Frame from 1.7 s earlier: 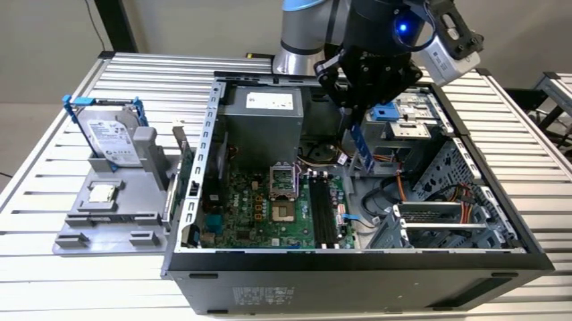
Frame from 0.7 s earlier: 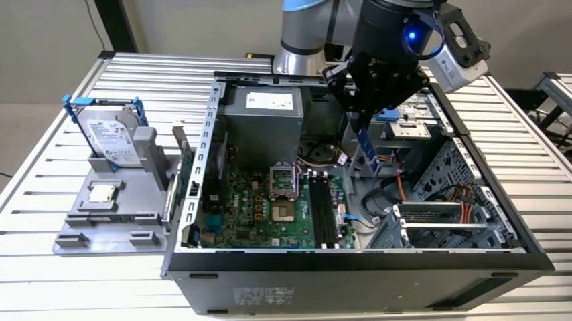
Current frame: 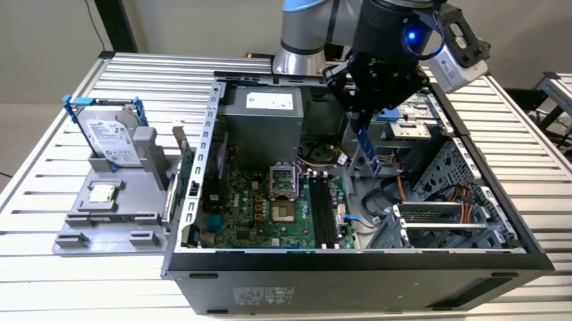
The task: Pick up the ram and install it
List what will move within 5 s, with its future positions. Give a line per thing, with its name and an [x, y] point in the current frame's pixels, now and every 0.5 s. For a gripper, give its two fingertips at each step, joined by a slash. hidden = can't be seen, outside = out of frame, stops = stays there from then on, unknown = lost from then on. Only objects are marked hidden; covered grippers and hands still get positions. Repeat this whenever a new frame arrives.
blue RAM stick: [366, 146] [365, 147] [363, 149] [360, 152] [358, 156] [355, 160] [353, 163] [351, 167] [350, 170] [349, 173] [348, 176]
gripper: [358, 129]/[358, 129] [357, 129]/[357, 129] [356, 131]/[356, 131] [355, 134]/[355, 134] [354, 139]/[354, 139] [352, 143]/[352, 143] [351, 147]/[351, 147] [349, 151]/[349, 151] [348, 155]/[348, 155] stops

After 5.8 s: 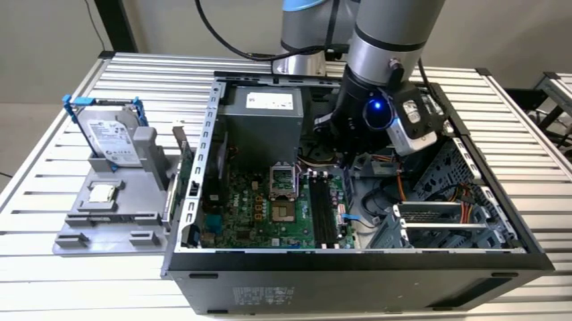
blue RAM stick: [346, 180] [344, 184] [343, 188] [341, 191] [340, 194] [339, 197] [337, 200] [336, 203] [335, 205] stops
gripper: [344, 165]/[344, 165] [343, 168]/[343, 168] [341, 172]/[341, 172] [339, 176]/[339, 176] [337, 180]/[337, 180] [336, 185]/[336, 185] [335, 187]/[335, 187] [335, 189]/[335, 189] [334, 190]/[334, 190] stops

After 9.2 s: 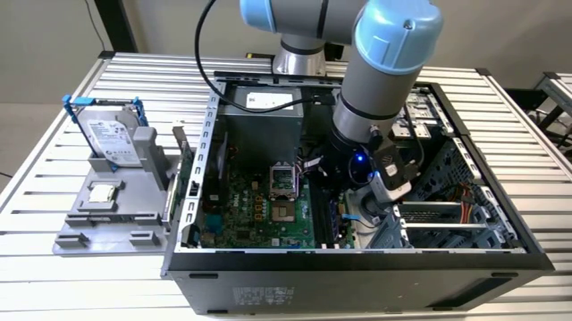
gripper: [330, 199]/[330, 199] [330, 199]/[330, 199] [330, 199]/[330, 199] [354, 196]/[307, 194] [356, 192]/[308, 190] [359, 184]/[310, 183] [360, 182]/[311, 180] [334, 185]/[334, 185] stops

